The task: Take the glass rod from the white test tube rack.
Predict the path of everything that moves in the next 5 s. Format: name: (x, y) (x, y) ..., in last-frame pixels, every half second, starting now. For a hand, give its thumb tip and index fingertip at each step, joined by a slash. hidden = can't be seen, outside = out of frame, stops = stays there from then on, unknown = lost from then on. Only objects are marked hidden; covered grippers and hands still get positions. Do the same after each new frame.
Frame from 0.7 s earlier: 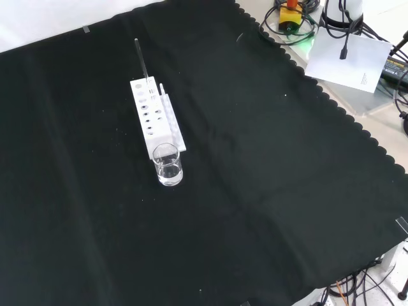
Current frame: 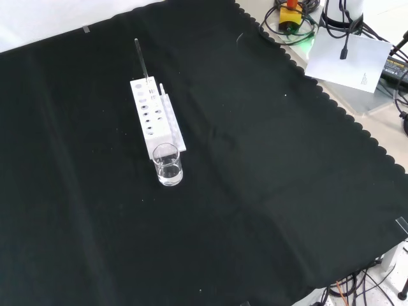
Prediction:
white robot hand: outside outside outside outside outside outside (146, 6)/(93, 0) (146, 15)/(94, 7) (145, 28)/(95, 18) (145, 36)/(97, 29) (144, 45)/(99, 40)

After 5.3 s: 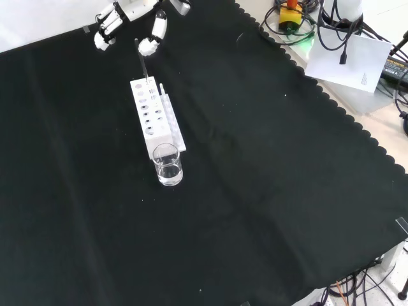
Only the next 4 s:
glass rod: (145, 70) (145, 70) (145, 70) (146, 70) (147, 71) (148, 71) (148, 57) (147, 40) (146, 29)
white robot hand: (144, 50)/(101, 46) (144, 46)/(109, 45) (144, 43)/(117, 44) (146, 45)/(124, 47) (148, 48)/(131, 51) (149, 52)/(138, 55) outside outside outside

